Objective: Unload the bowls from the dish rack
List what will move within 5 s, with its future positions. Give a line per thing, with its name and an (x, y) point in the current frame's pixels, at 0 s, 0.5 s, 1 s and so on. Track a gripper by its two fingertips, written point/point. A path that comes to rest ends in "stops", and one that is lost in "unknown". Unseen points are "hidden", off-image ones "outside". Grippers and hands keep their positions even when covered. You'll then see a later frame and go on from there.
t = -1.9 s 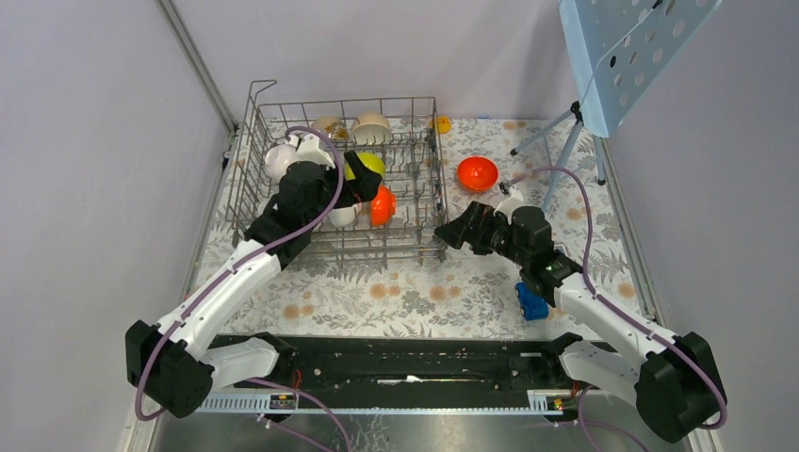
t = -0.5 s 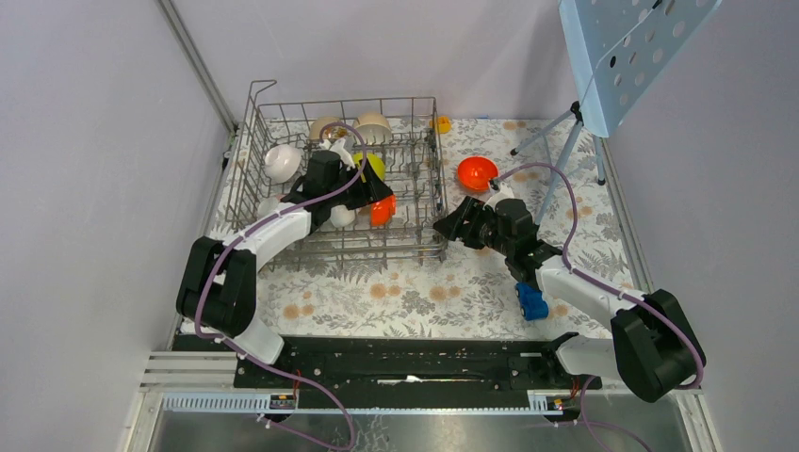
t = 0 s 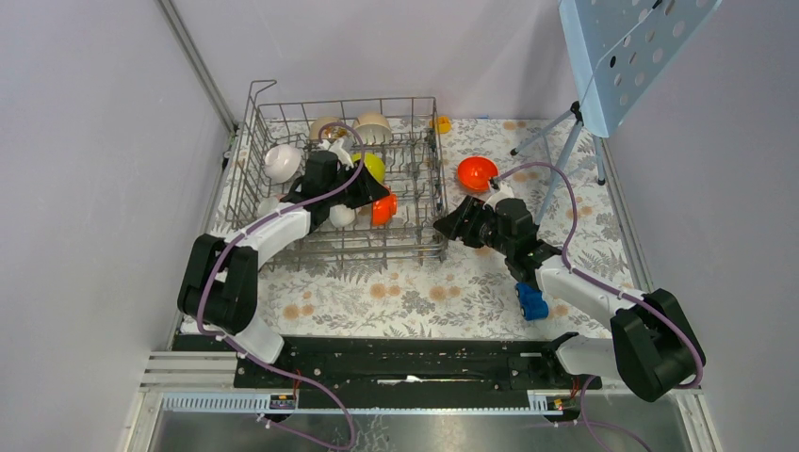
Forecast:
orange bowl: (383, 206) (385, 205) (385, 205) (386, 206) (387, 207) (386, 206) (387, 194) (386, 178) (390, 174) (398, 217) (392, 270)
robot's left gripper: (381, 195)/(389, 192) (385, 196)/(388, 195) (386, 196)/(388, 195) (388, 197)/(390, 196) (388, 197)/(390, 195) (385, 195)/(386, 193) (385, 189)/(386, 187) (387, 166)/(387, 166) (387, 164)/(387, 164) (416, 232)/(416, 232) (410, 299)/(410, 299)
robot's right gripper: (435, 223)/(450, 228) (435, 225)/(451, 229) (434, 226)/(453, 231) (437, 225)/(453, 230) (441, 226)/(454, 230) (442, 226)/(454, 230) (442, 226)/(454, 230) (442, 226)/(457, 231) (448, 231)/(471, 236) (470, 237)/(496, 237) (461, 231)/(487, 229)

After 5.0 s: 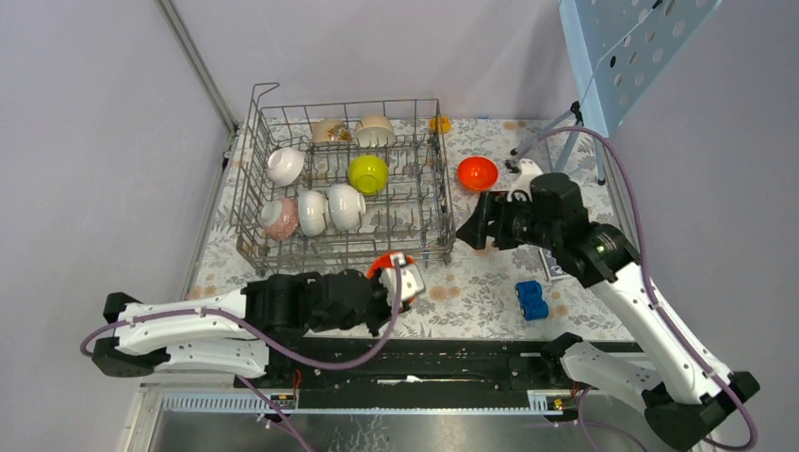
orange bowl: (391, 273) (393, 290) (398, 302) (398, 304) (401, 307) (418, 311) (423, 298) (419, 294) (415, 292) stops
robot's left gripper: (409, 304)/(409, 304) (401, 322)/(401, 322) (399, 336)/(399, 336) (399, 337)/(399, 337) (402, 337)/(402, 337) (389, 281)/(405, 325) (381, 287)/(416, 295) (370, 294)/(401, 285) (381, 291)/(396, 289) (387, 288)/(388, 288) (390, 293)/(390, 293)
robot's right gripper: (457, 233)/(484, 229) (423, 271)/(445, 258) (412, 291)/(429, 277) (410, 299)/(422, 288) (415, 295)/(415, 295) (438, 296)/(438, 296) (443, 289)/(443, 289) (441, 288)/(441, 288) (435, 286)/(435, 286) (429, 286)/(434, 285) (422, 286)/(442, 279)

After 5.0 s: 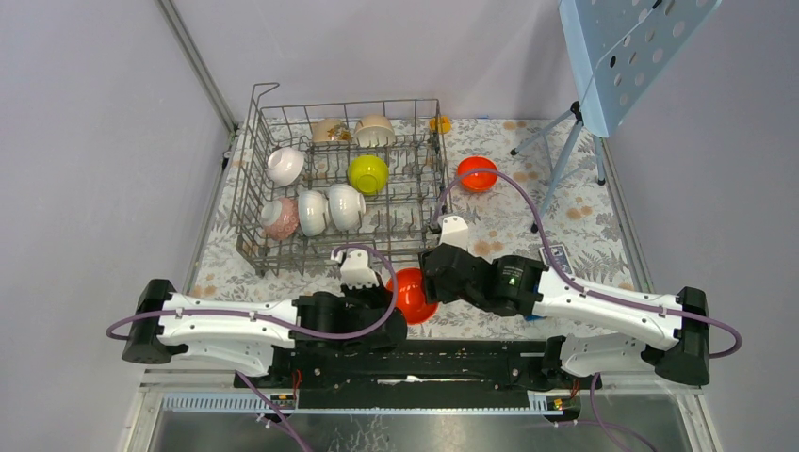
orange bowl: (412, 295) (410, 291) (420, 265) (432, 236) (450, 211) (475, 188) (498, 166) (497, 177) (494, 187) (486, 185) (481, 166)
light blue perforated tripod stand: (611, 80) (611, 80) (611, 80) (611, 80) (614, 78) (622, 74) (629, 70) stops
robot's left gripper: (390, 293)/(390, 293) (388, 292)/(388, 292) (389, 294)/(389, 294) (381, 285)/(418, 284) (349, 260)/(381, 260) (341, 275)/(371, 274) (348, 278)/(378, 276) (352, 280)/(382, 279) (353, 281)/(383, 280) (357, 284)/(387, 282) (359, 286)/(389, 284)
robot's right gripper: (422, 286)/(442, 279) (426, 285)/(440, 280) (432, 284)/(433, 284) (441, 263)/(441, 263) (499, 182)/(499, 182) (529, 186)/(529, 186) (516, 180)/(516, 180) (513, 189)/(513, 189) (508, 210)/(508, 210) (501, 202)/(501, 202) (496, 185)/(496, 185)

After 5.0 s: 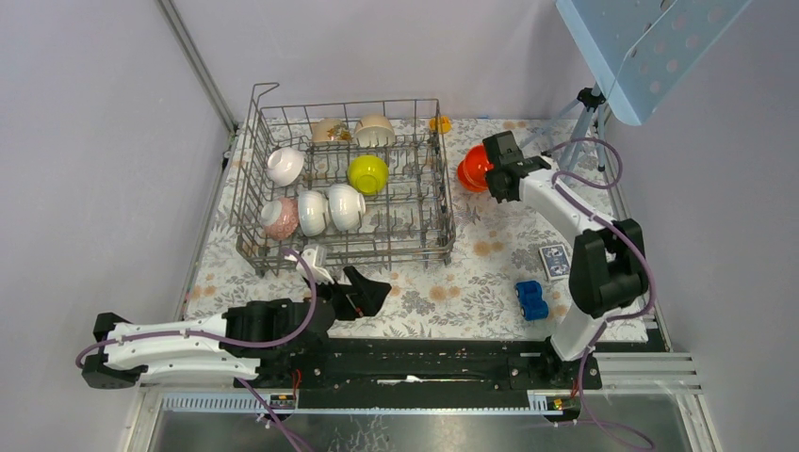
robot's left gripper: (360, 286)/(389, 284) (365, 289)/(394, 286) (366, 288)/(396, 286) (366, 289)/(396, 286) (366, 289)/(396, 286) (368, 288)/(398, 286) (368, 288)/(398, 286) (368, 288)/(398, 286) (366, 289)/(397, 287) (358, 260)/(396, 262) (329, 208)/(367, 202)
robot's right gripper: (496, 185)/(496, 185) (491, 189)/(491, 189) (488, 186)/(488, 186) (490, 186)/(490, 187) (487, 180)/(491, 188) (491, 183)/(495, 189) (489, 186)/(491, 188) (487, 178)/(495, 190) (484, 192)/(497, 211) (468, 226)/(485, 234) (472, 248)/(489, 251)

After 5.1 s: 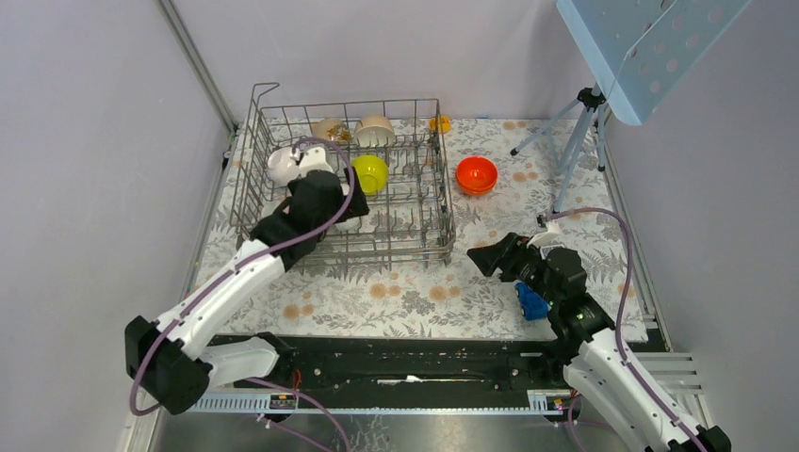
robot's left gripper: (326, 203)/(363, 195) (316, 186)/(343, 173) (326, 197)/(343, 183) (336, 200)/(347, 188) (343, 197)/(349, 190) (345, 194)/(347, 191) stops
robot's right gripper: (468, 251)/(485, 252) (457, 260)/(470, 258) (456, 261)/(467, 259) (455, 261)/(465, 259) (454, 263)/(465, 261) (454, 263)/(464, 261) (454, 262)/(464, 261) (453, 240)/(468, 244) (447, 232)/(460, 236) stops

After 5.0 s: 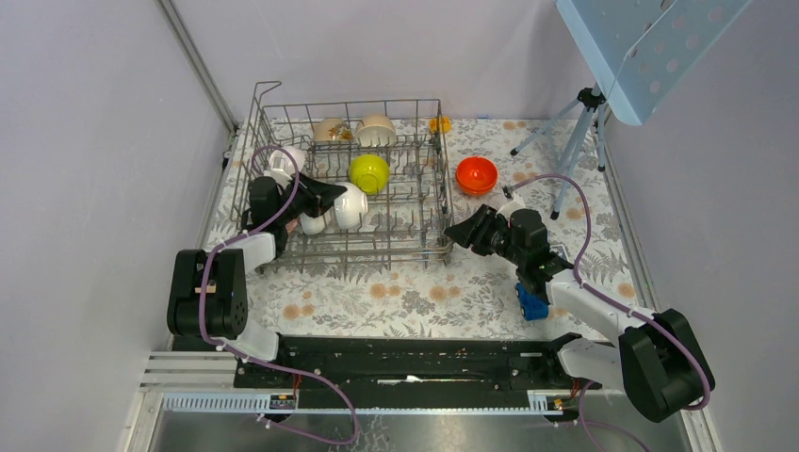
white bowl: (351, 206) (351, 206) (354, 160) (373, 193) (394, 230) (409, 268) (403, 307) (401, 325) (400, 338) (398, 345) (398, 346)
robot's left gripper: (346, 188)/(346, 186) (346, 188)/(347, 185) (351, 155)/(351, 155) (357, 162)/(357, 162) (396, 210)/(396, 210) (420, 303)/(420, 303) (415, 342)/(415, 342) (401, 353)/(401, 353) (393, 367)/(393, 367) (389, 373)/(389, 373) (389, 375)/(389, 375)
robot's right gripper: (447, 230)/(456, 233) (446, 229)/(455, 233) (445, 229)/(454, 232) (448, 235)/(467, 241) (467, 235)/(489, 236) (493, 257)/(518, 259) (486, 270)/(510, 272) (473, 277)/(493, 274) (428, 313)/(445, 299) (414, 327)/(428, 314) (412, 332)/(420, 324)

